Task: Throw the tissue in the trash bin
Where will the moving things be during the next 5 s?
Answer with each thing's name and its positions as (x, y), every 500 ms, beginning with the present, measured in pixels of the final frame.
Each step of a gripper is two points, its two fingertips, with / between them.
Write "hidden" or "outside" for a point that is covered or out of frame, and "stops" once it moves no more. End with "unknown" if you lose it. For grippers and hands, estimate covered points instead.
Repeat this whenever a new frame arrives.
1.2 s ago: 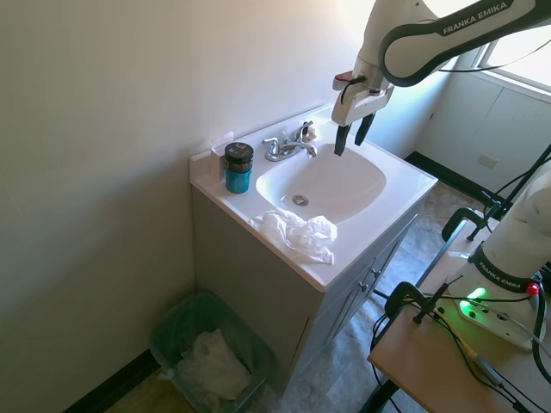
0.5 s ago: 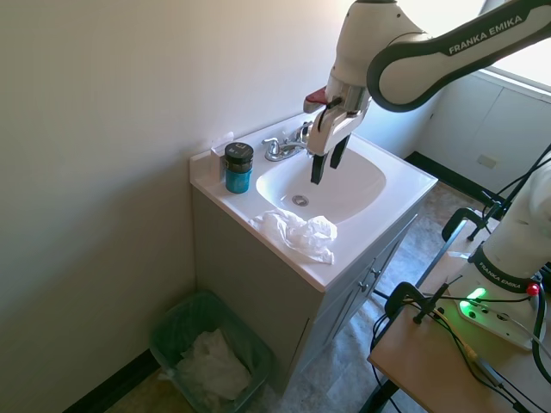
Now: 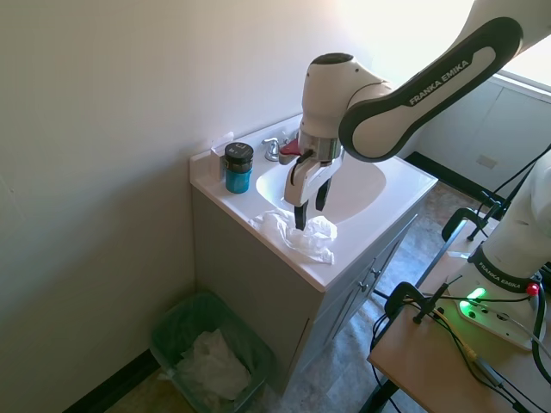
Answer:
crumpled white tissue: (298, 234) (298, 234) (297, 235) (296, 233) (293, 229) (278, 226) (249, 234) (216, 264) (204, 282) (201, 322) (208, 354)
gripper: (319, 209)/(302, 227) (319, 219)/(302, 237) (316, 225)/(301, 240) (311, 227)/(303, 235) (305, 224)/(303, 226) (290, 205)/(290, 205) (246, 223)/(246, 223) (214, 255)/(214, 255) (209, 258)/(207, 261) (191, 263)/(177, 278) (202, 228)/(174, 252)

